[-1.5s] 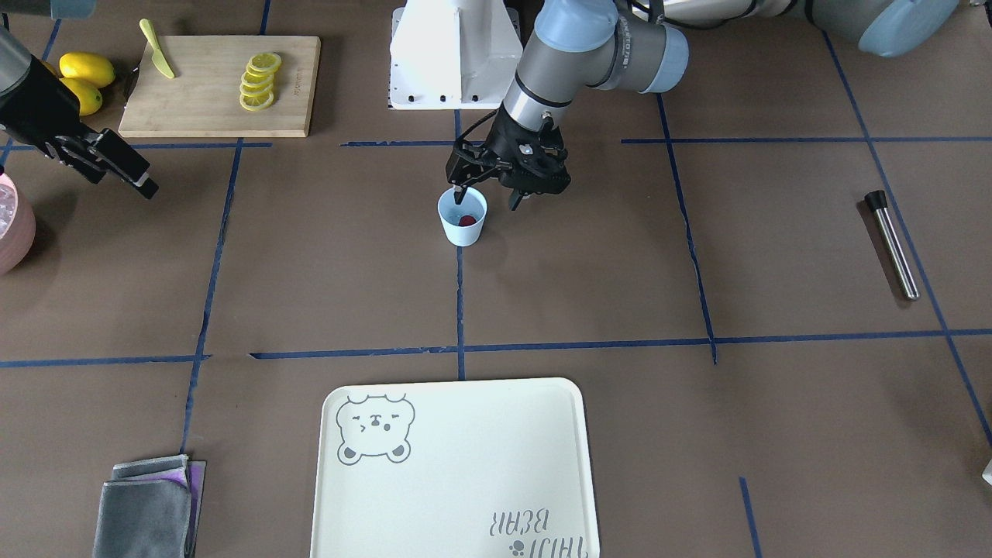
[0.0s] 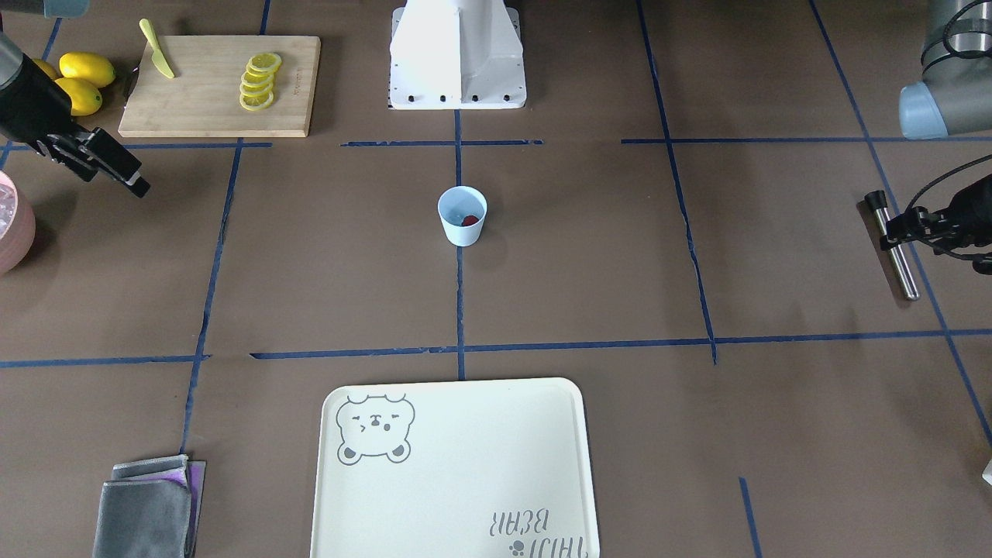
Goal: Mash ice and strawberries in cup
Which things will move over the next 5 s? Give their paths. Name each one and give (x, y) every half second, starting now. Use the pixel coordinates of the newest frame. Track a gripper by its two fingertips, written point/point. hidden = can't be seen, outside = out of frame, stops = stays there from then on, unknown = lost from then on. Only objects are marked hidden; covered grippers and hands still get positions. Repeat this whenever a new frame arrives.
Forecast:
steel muddler with black tip: (891, 245) (891, 245) (891, 245) (891, 245) (891, 245) (891, 245) (884, 247) (865, 253) (707, 234) (549, 215) (474, 192)
robot's left gripper: (931, 250)/(882, 245) (955, 259)/(906, 257) (955, 261)/(907, 261) (940, 265)/(893, 266) (930, 265)/(884, 265) (920, 266)/(886, 266) (911, 268)/(889, 268) (876, 277)/(862, 276) (747, 275)/(732, 269) (543, 244)/(528, 231) (448, 205)/(435, 190)

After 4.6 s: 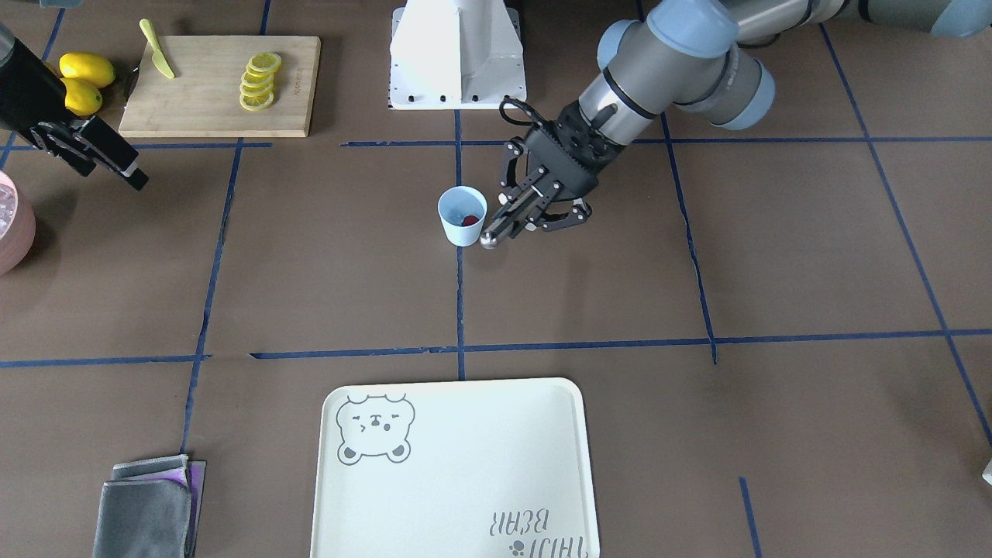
steel muddler with black tip: (513, 211) (462, 187) (429, 173) (434, 181) (442, 188) (449, 195) (454, 198) (438, 169) (519, 189) (600, 208) (681, 228)
robot's left gripper: (511, 235)/(497, 221) (436, 197)/(423, 182) (421, 175)/(407, 159) (427, 183)/(413, 168) (434, 185)/(421, 171) (437, 194)/(425, 181) (442, 204)/(430, 191) (425, 174)/(414, 160) (436, 165)/(421, 152) (505, 211)/(489, 201) (683, 243)/(663, 236)

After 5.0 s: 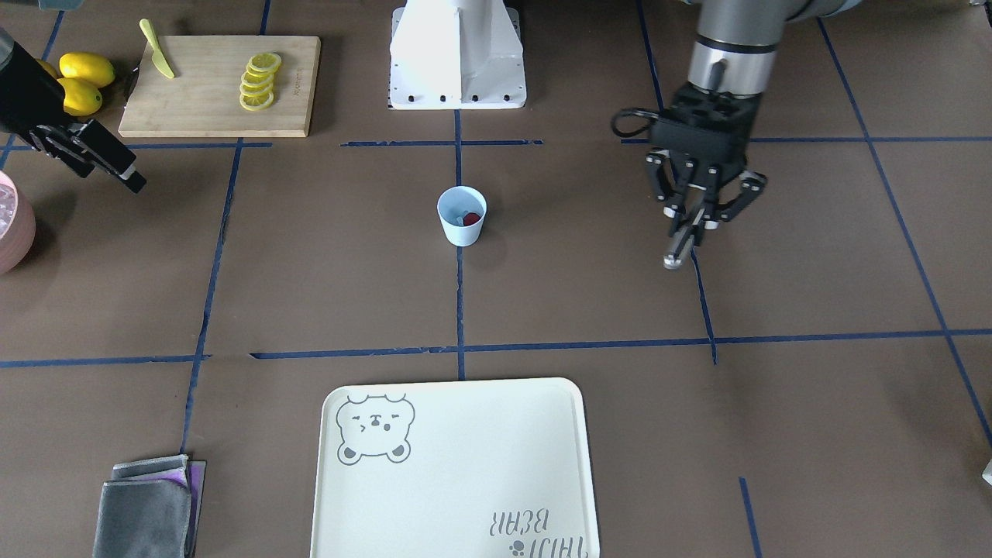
steel muddler with black tip: (687, 229) (795, 237) (875, 249) (897, 270) (908, 275) stops
robot's left gripper: (696, 244)/(676, 237) (830, 261)/(808, 258) (886, 281)/(868, 282) (906, 304)/(890, 305) (922, 299)/(906, 300) (924, 297)/(908, 298) (936, 295)/(899, 297) (982, 296)/(927, 298) outside/(990, 281) outside outside
robot's right gripper: (140, 188)/(91, 174) (140, 186)/(91, 172) (140, 185)/(90, 171) (140, 187)/(91, 173) (139, 188)/(90, 174) (140, 188)/(91, 174) (140, 189)/(91, 174) (132, 188)/(83, 174) (17, 186)/outside outside outside

